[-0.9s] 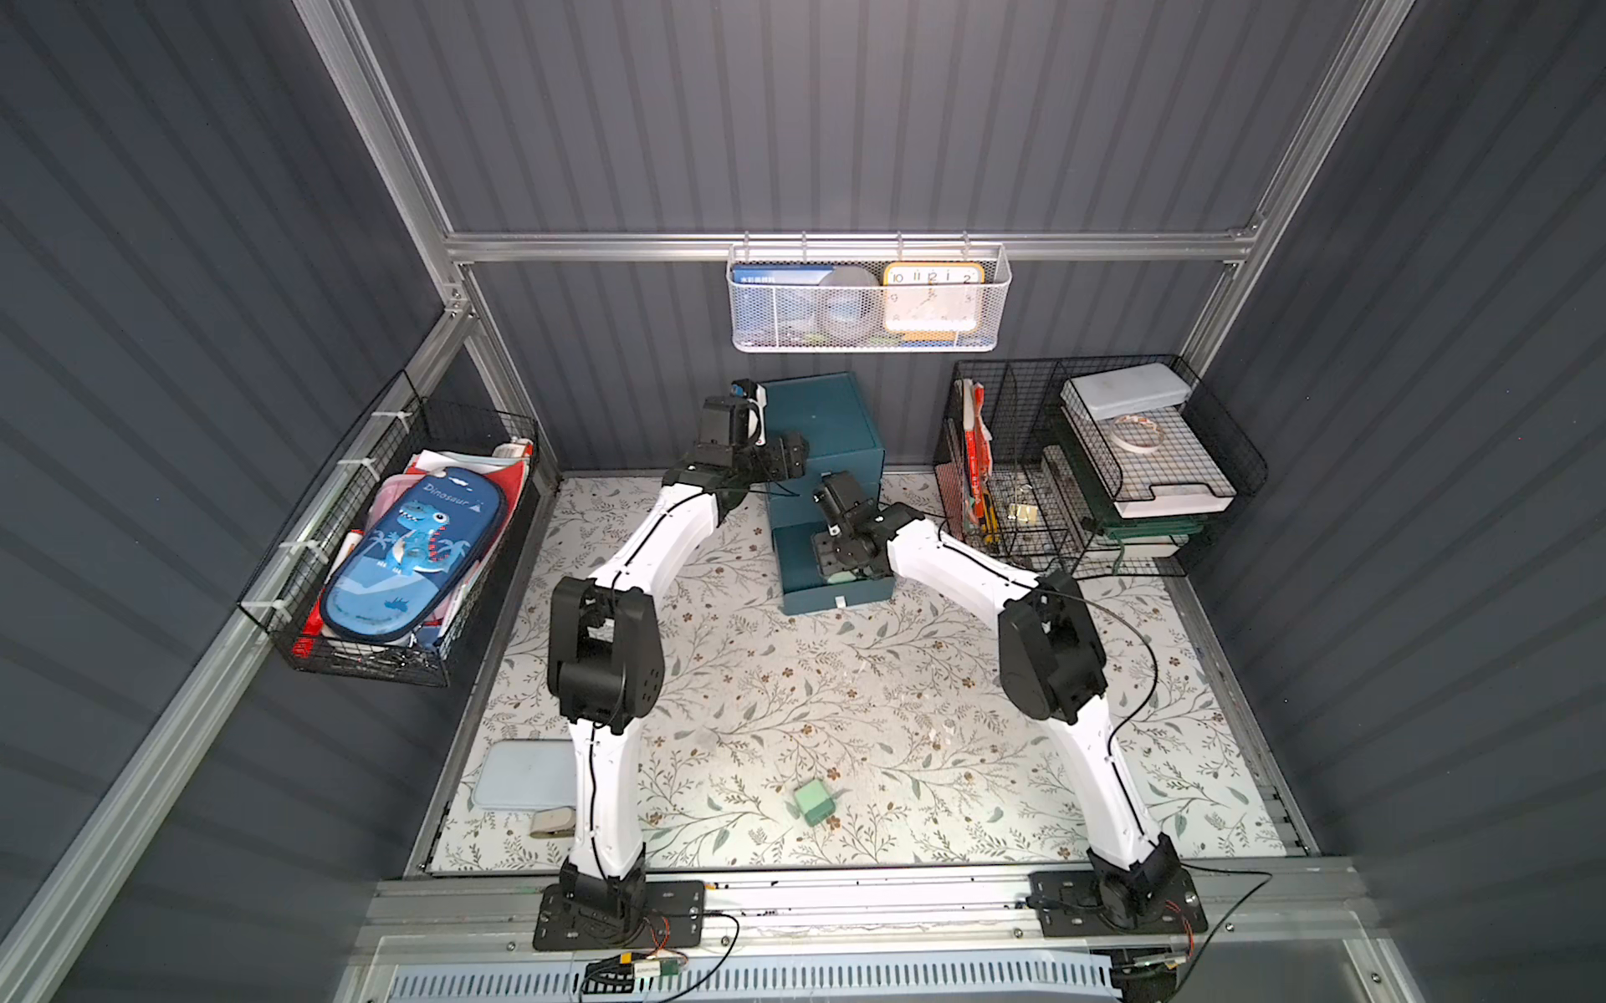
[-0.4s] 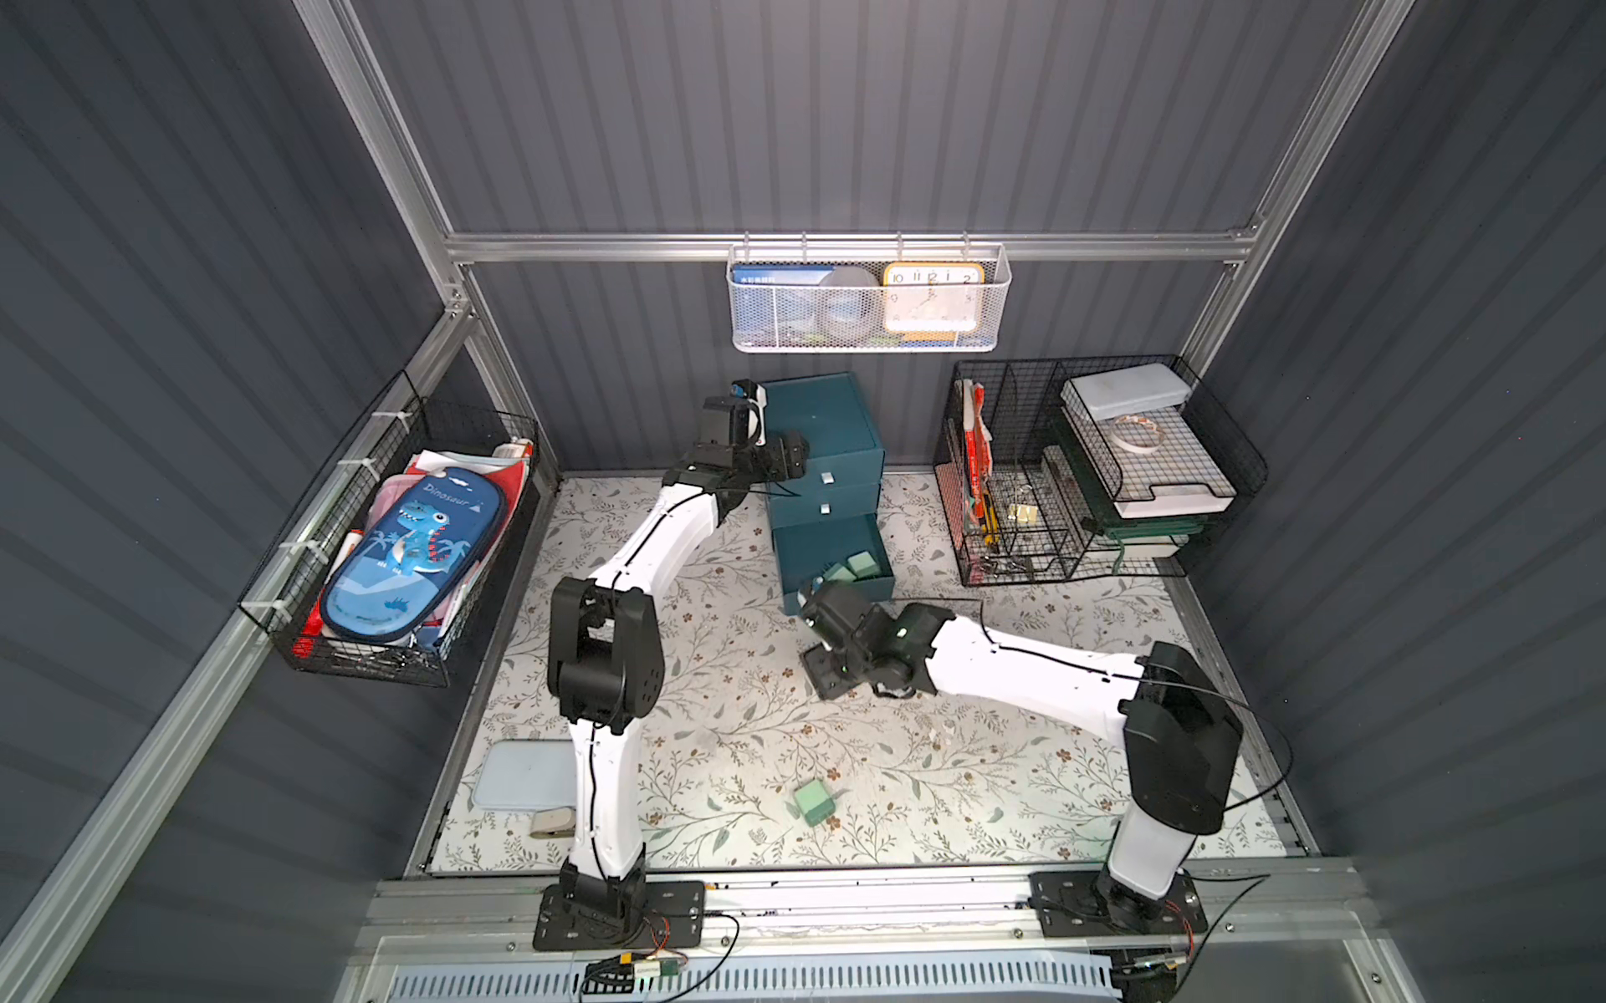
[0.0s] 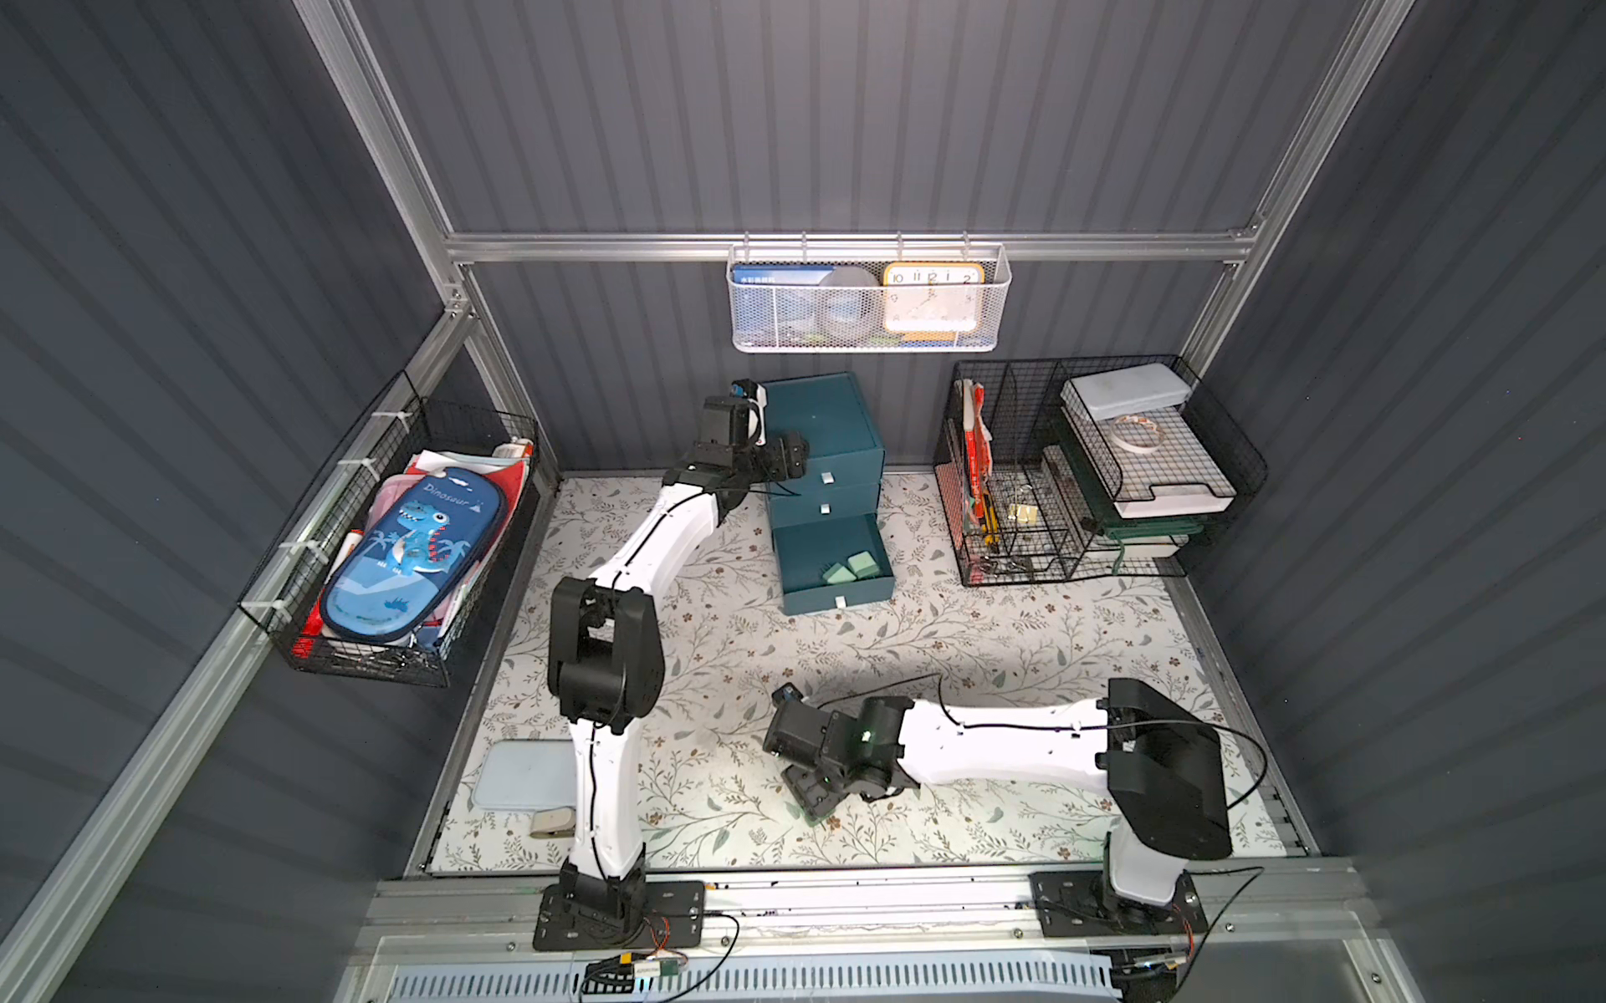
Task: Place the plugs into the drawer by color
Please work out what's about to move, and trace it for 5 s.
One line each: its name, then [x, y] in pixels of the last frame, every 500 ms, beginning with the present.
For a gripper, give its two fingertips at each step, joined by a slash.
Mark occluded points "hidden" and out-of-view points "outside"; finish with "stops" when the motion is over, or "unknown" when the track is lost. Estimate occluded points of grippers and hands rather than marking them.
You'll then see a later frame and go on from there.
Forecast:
green plug: [813, 800] hidden hidden hidden hidden hidden hidden hidden [803, 577] [802, 574] [798, 560]
robot's right gripper: [799, 788]/[833, 758] [798, 806]/[835, 775] [800, 812]/[831, 786] [800, 730]/[825, 716] [786, 554]/[811, 546] [785, 564]/[809, 557] [786, 574]/[814, 566] [795, 553]/[828, 544] [829, 613]/[851, 612] [838, 606]/[849, 608] [824, 581]/[835, 585]

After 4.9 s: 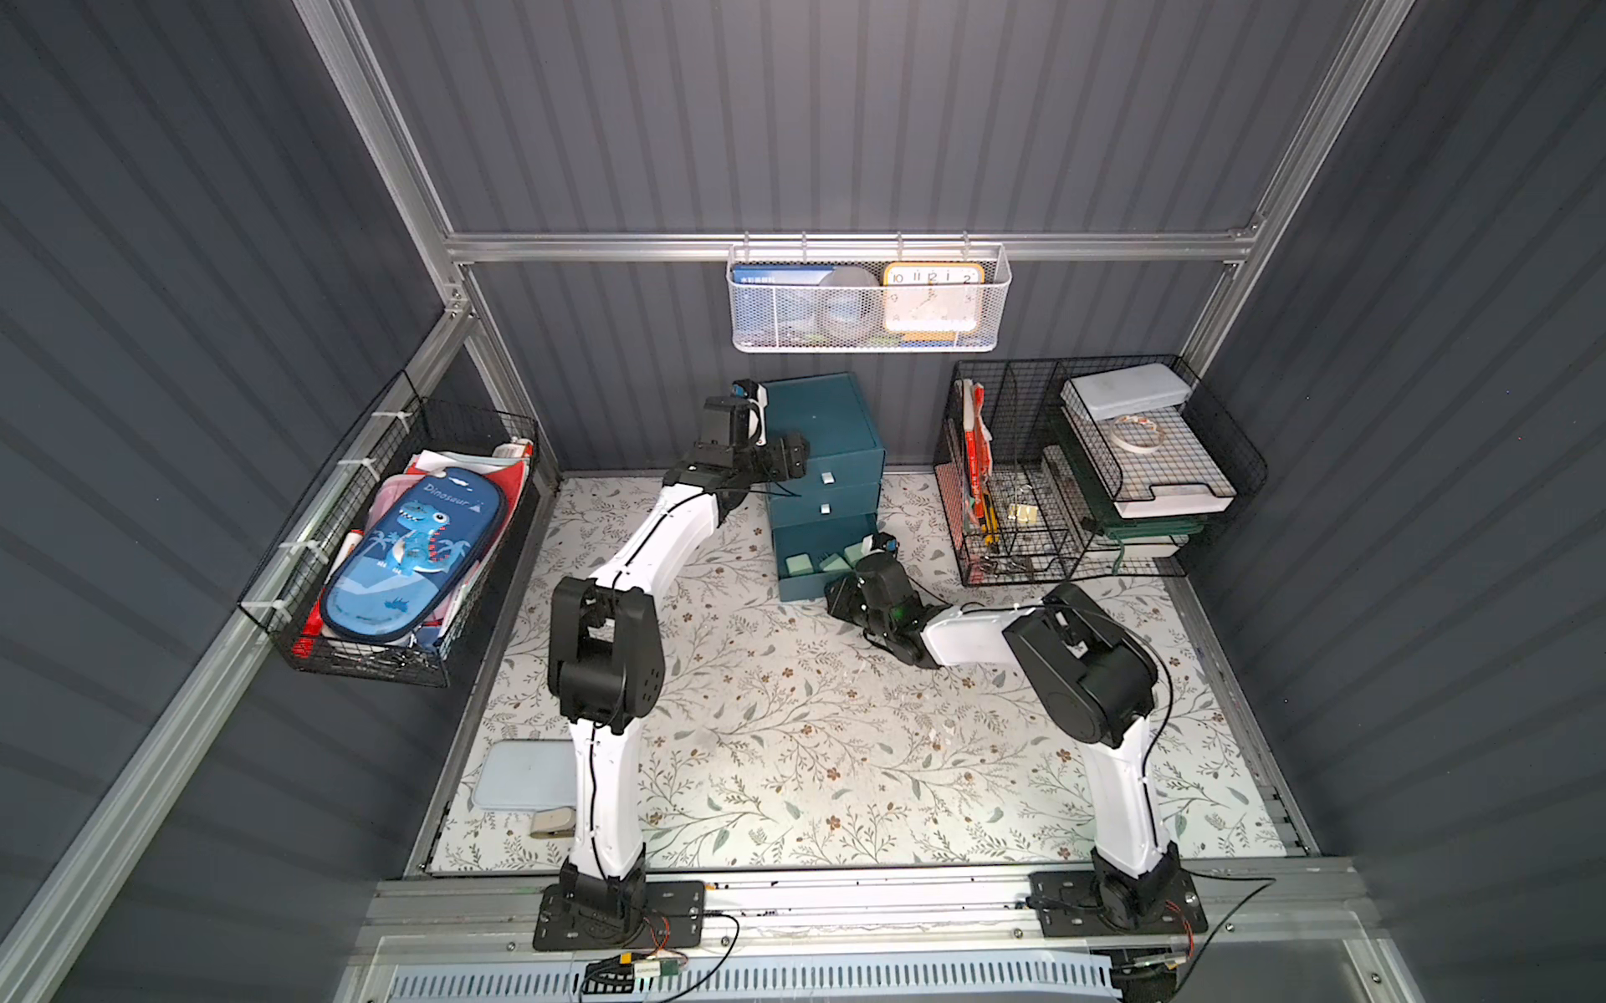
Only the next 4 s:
teal drawer: [831, 557] [827, 539] [823, 520] stops
robot's left gripper: [760, 449]/[806, 447] [761, 450]/[807, 447] [762, 450]/[807, 447] [762, 450]/[807, 447] [743, 439]/[799, 438] [671, 491]/[737, 488] [634, 571]/[695, 571] [622, 559]/[683, 555] [622, 557]/[683, 554]
robot's right gripper: [826, 587]/[836, 590] [818, 564]/[829, 570] [814, 537]/[823, 546] [813, 527]/[821, 536] [832, 520]/[846, 526] [957, 564]/[1007, 557] [1042, 620]/[1090, 624] [1040, 588]/[1097, 595] [1029, 592]/[1086, 596]

